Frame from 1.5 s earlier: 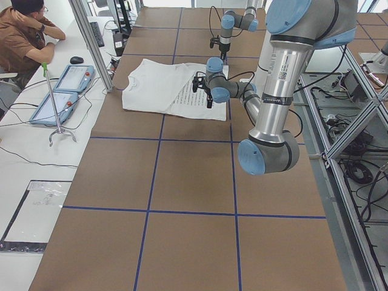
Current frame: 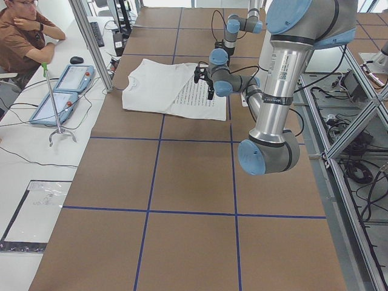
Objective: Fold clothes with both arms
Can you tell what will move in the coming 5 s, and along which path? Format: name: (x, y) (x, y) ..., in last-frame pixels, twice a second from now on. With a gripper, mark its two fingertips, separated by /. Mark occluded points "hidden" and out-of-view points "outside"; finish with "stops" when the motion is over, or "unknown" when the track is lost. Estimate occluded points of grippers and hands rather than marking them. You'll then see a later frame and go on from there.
robot's left gripper: (209, 99)/(211, 86) (209, 98)/(211, 85) (209, 98)/(211, 85) (209, 98)/(211, 85) (209, 98)/(211, 85) (209, 98)/(211, 85) (211, 99)/(212, 85) (225, 106)/(225, 94) (223, 116)/(222, 105) (224, 122)/(223, 111) (224, 123)/(223, 114)
robot's right gripper: (226, 71)/(226, 63) (223, 70)/(224, 63) (224, 70)/(224, 64) (224, 70)/(225, 65) (224, 69)/(225, 65) (224, 67)/(224, 67) (224, 66)/(224, 66) (222, 65)/(222, 65) stops

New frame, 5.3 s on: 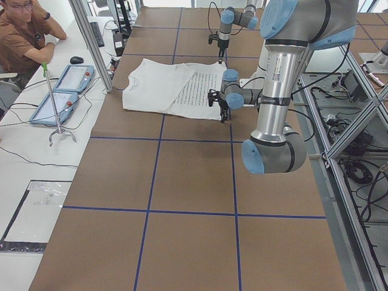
white printed T-shirt: (175, 89) (175, 88) (175, 88) (179, 88) (189, 88) (188, 90) (181, 91) (176, 91) (173, 91) (171, 91) (170, 92)
robot's left gripper: (222, 122)/(222, 115) (222, 119)/(222, 116) (223, 112)/(223, 112) (227, 102)/(227, 102) (245, 92)/(245, 91) (237, 92)/(237, 92) (206, 93)/(206, 92) (177, 96)/(177, 95) (157, 103)/(157, 103) (147, 108)/(147, 108) (147, 108)/(146, 108)
robot's right gripper: (220, 64)/(220, 63) (220, 63)/(220, 63) (220, 63)/(220, 62) (224, 59)/(224, 58) (237, 53)/(237, 53) (229, 53)/(229, 53) (205, 47)/(205, 47) (179, 50)/(180, 49) (162, 55)/(163, 54) (160, 56)/(160, 56) (159, 59)/(159, 59)

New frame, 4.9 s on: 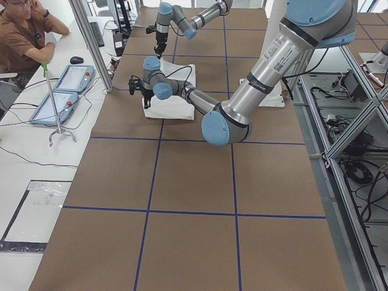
white printed T-shirt: (170, 92) (170, 92) (170, 93) (170, 93) (170, 93) (170, 93) (170, 93) (174, 91) (186, 83) (197, 76) (202, 75)
robot's left gripper: (146, 108)/(146, 108) (147, 110)/(147, 106) (148, 112)/(148, 100) (151, 112)/(151, 100) (151, 112)/(151, 100) (151, 112)/(151, 100) (150, 113)/(150, 100) (150, 112)/(150, 100) (150, 112)/(150, 99) (154, 112)/(154, 100) (156, 112)/(156, 100)
robot's right gripper: (159, 59)/(159, 59) (158, 61)/(161, 59) (165, 62)/(171, 58) (180, 66)/(185, 62) (186, 68)/(191, 62) (190, 70)/(195, 64) (191, 71)/(195, 66) (194, 66)/(195, 66) (204, 55)/(205, 55) (229, 55)/(229, 55) (246, 59)/(246, 57)

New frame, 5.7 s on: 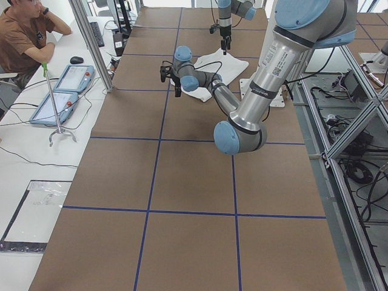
white printed T-shirt: (210, 74) (210, 74) (210, 74) (209, 74) (207, 76) (204, 77) (197, 81) (186, 85) (176, 90) stops
robot's left gripper: (176, 97)/(176, 84) (205, 95)/(200, 84) (211, 101)/(206, 90) (209, 103)/(205, 93) (207, 102)/(205, 96) (201, 97)/(201, 97) (179, 101)/(179, 101) (154, 104)/(154, 103) (141, 99)/(141, 98) (136, 102)/(136, 95) (131, 104)/(131, 91)
robot's right gripper: (226, 55)/(229, 50) (207, 45)/(212, 42) (203, 43)/(208, 40) (202, 43)/(207, 40) (202, 43)/(207, 40) (201, 43)/(207, 40) (199, 41)/(204, 39) (196, 40)/(202, 38) (196, 40)/(201, 38) (195, 42)/(200, 40) (191, 46)/(196, 43)

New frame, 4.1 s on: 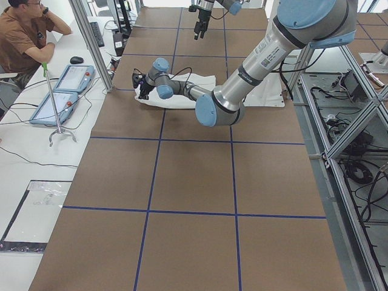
robot's left gripper: (140, 98)/(140, 98) (135, 102)/(134, 94) (133, 104)/(133, 91) (155, 103)/(156, 89) (166, 105)/(167, 90) stops
robot's right gripper: (196, 40)/(201, 38) (195, 42)/(200, 40) (191, 47)/(195, 44) (185, 63)/(188, 56) (184, 77)/(185, 68) (194, 83)/(194, 74) (195, 85)/(195, 75) (195, 84)/(195, 74) (195, 83)/(195, 73) (195, 79)/(195, 68) (196, 71)/(195, 61)

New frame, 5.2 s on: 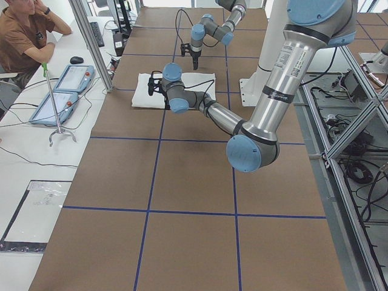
robot's left gripper: (167, 107)/(167, 92) (170, 106)/(171, 92) (190, 105)/(187, 92) (208, 104)/(203, 92) (213, 107)/(207, 96) (212, 110)/(207, 100) (212, 108)/(207, 99) (214, 108)/(210, 100) (215, 106)/(212, 101) (213, 106)/(210, 101) (213, 107)/(209, 100)
robot's right gripper: (195, 69)/(194, 59) (197, 64)/(196, 55) (200, 59)/(200, 50) (202, 59)/(202, 52) stops

